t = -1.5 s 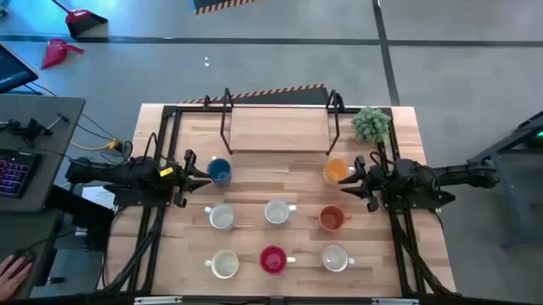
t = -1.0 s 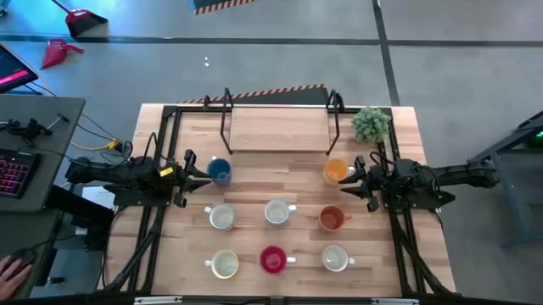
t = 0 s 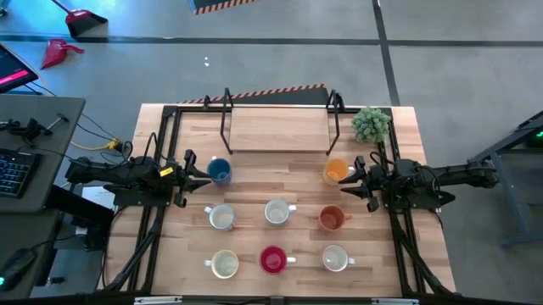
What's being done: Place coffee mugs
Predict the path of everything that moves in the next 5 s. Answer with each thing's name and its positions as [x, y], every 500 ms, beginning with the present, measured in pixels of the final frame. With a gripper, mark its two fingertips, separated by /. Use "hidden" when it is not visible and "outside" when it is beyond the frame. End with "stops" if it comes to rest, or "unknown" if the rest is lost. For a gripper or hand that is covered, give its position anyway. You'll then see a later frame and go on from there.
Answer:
robot's left gripper: [212, 178]/[212, 182] [211, 177]/[211, 181] [211, 177]/[210, 180] [211, 173]/[210, 176] [206, 160]/[205, 163] [211, 158]/[211, 162] [239, 164]/[239, 168] [258, 177]/[258, 181] [244, 174]/[243, 178] stops
robot's right gripper: [340, 189]/[339, 183] [340, 189]/[339, 183] [340, 189]/[338, 184] [339, 188]/[338, 184] [345, 171]/[344, 167] [346, 164]/[346, 159] [330, 168]/[330, 162] [313, 176]/[313, 170] [323, 179]/[324, 174] [334, 179]/[335, 174] [332, 182]/[333, 178]

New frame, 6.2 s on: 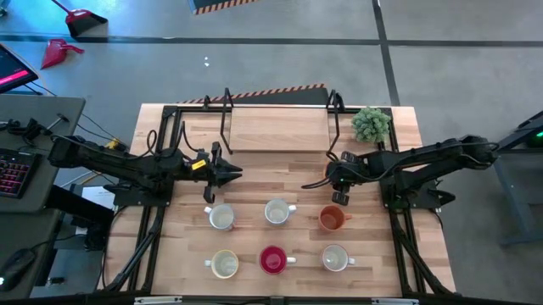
yellow mug: [336, 172] [336, 172] [333, 166] [327, 150] [320, 134] hidden hidden hidden hidden [318, 131] [318, 132]
robot's right gripper: [330, 183]/[331, 179] [331, 182]/[331, 180] [328, 182]/[328, 182] [326, 168]/[326, 168] [318, 146]/[318, 146] [306, 140]/[306, 140] [302, 135]/[302, 135] [304, 138]/[304, 138] [310, 138]/[310, 138] stops

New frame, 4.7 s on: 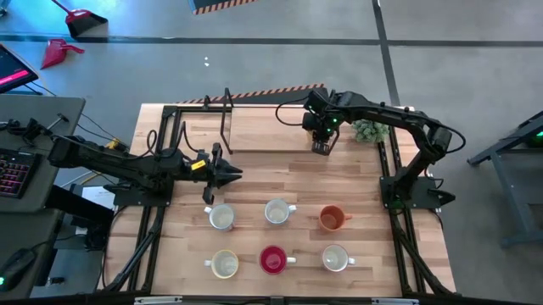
robot's right gripper: [313, 139]/[313, 139] [312, 143]/[312, 143] [313, 141]/[313, 141] [315, 142]/[315, 142] [315, 142]/[315, 142] [315, 142]/[315, 140] [314, 141]/[314, 139] [313, 136]/[314, 134] [318, 134]/[319, 131] [323, 171]/[323, 169] [325, 189]/[325, 187]

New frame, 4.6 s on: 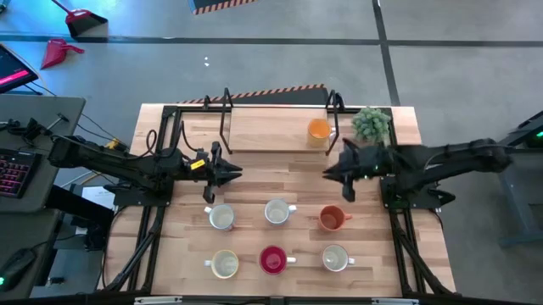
white mug: [277, 212] [277, 212] [277, 212] [277, 212] [277, 212] [277, 212] [277, 212] [274, 214] [269, 217] stops
robot's left gripper: [243, 171]/[242, 175] [244, 171]/[244, 174] [242, 177]/[242, 181] [265, 198]/[264, 202] [276, 203]/[276, 206] [276, 196]/[276, 200] [275, 199]/[276, 203] [272, 202]/[272, 206] [267, 205]/[267, 208] [266, 205]/[266, 207] [272, 203]/[271, 204]
robot's right gripper: [323, 177]/[323, 175] [325, 188]/[325, 186] stops

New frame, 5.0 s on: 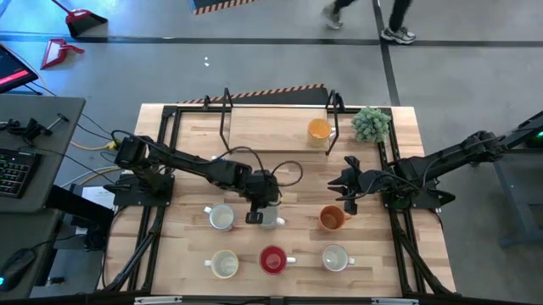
white mug: [268, 217] [268, 185] [264, 151] [251, 129] stops
robot's left gripper: [272, 203]/[271, 204] [269, 173]/[269, 174] [262, 139]/[262, 140] [249, 116]/[249, 116] stops

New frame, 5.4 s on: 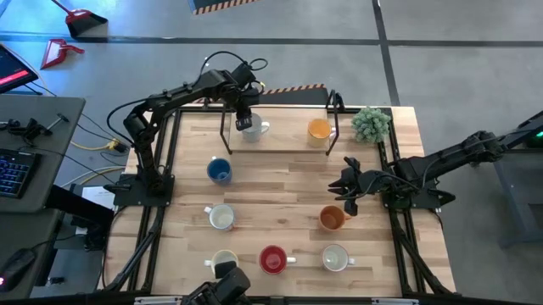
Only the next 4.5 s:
robot's left gripper: [250, 115]/[251, 116] [252, 110]/[252, 112] [255, 106]/[255, 107] [253, 119]/[254, 121] [256, 125]/[256, 126] [255, 128]/[255, 130] stops

